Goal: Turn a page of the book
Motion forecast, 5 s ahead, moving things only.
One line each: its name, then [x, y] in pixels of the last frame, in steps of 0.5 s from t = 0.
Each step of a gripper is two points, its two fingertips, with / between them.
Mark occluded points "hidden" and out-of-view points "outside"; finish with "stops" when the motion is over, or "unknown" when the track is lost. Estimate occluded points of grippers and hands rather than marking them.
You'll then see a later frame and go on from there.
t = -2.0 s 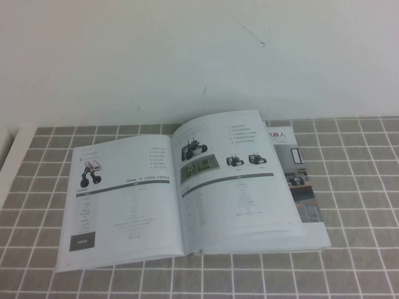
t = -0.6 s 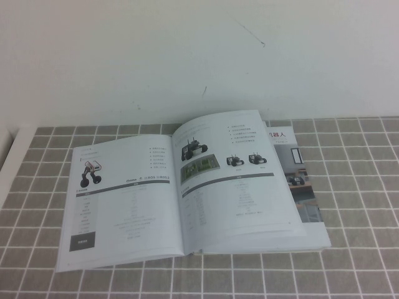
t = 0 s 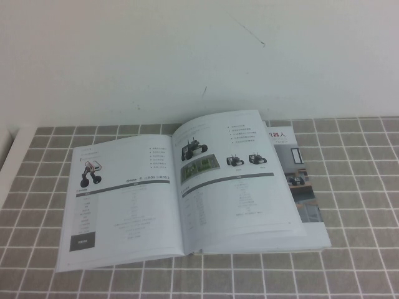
robot's left gripper: outside outside outside outside outside [5, 141]/[5, 141] [72, 178]/[72, 178] [117, 199]/[117, 199] [119, 220]/[119, 220] [110, 206]/[110, 206] [113, 227]/[113, 227]
robot's right gripper: outside outside outside outside outside outside outside [394, 165]/[394, 165] [326, 180]/[326, 180] [304, 182]/[318, 180] [278, 180]/[292, 179]

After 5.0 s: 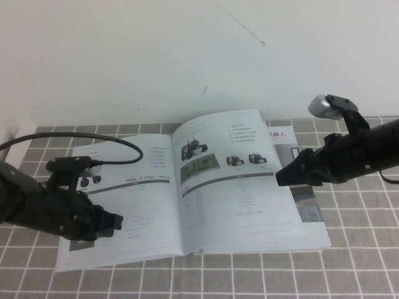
printed book page: [233, 178] [234, 178] [234, 178] [235, 179] [235, 178] [227, 171] [210, 160] [187, 156] [167, 158] [157, 160] [139, 165]
robot's left gripper: [113, 227]/[113, 227] [115, 234]/[115, 234] [116, 234]/[116, 234] [117, 234]/[117, 234] [117, 233]/[117, 233] [117, 233]/[117, 233] [117, 233]/[117, 233] [117, 234]/[117, 234] [118, 235]/[118, 235] [131, 223]/[131, 223] [121, 31]/[121, 31]
robot's right gripper: [278, 180]/[292, 179] [278, 170]/[291, 171] [277, 177]/[290, 178] [273, 183]/[286, 184] [272, 181]/[285, 183] [263, 172]/[273, 174] [239, 138]/[243, 139] [176, 168]/[182, 164] [168, 135]/[172, 131] [182, 128]/[185, 126] [217, 162]/[217, 162]

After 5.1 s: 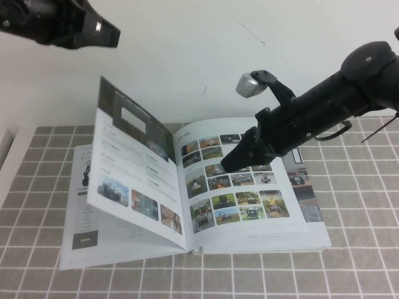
printed book page: [135, 166] [125, 199] stops
robot's left gripper: [116, 39]/[116, 39] [141, 191]/[141, 191] [143, 212]/[143, 212] [136, 81]/[136, 81] outside outside outside outside outside outside outside
robot's right gripper: [224, 166]/[224, 166] [245, 187]/[245, 187] [246, 196]/[246, 196] [279, 75]/[279, 75] outside outside outside outside outside outside outside

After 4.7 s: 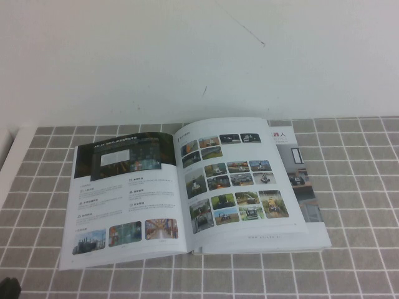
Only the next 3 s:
robot's left gripper: [6, 287]/[6, 287] outside outside outside stops

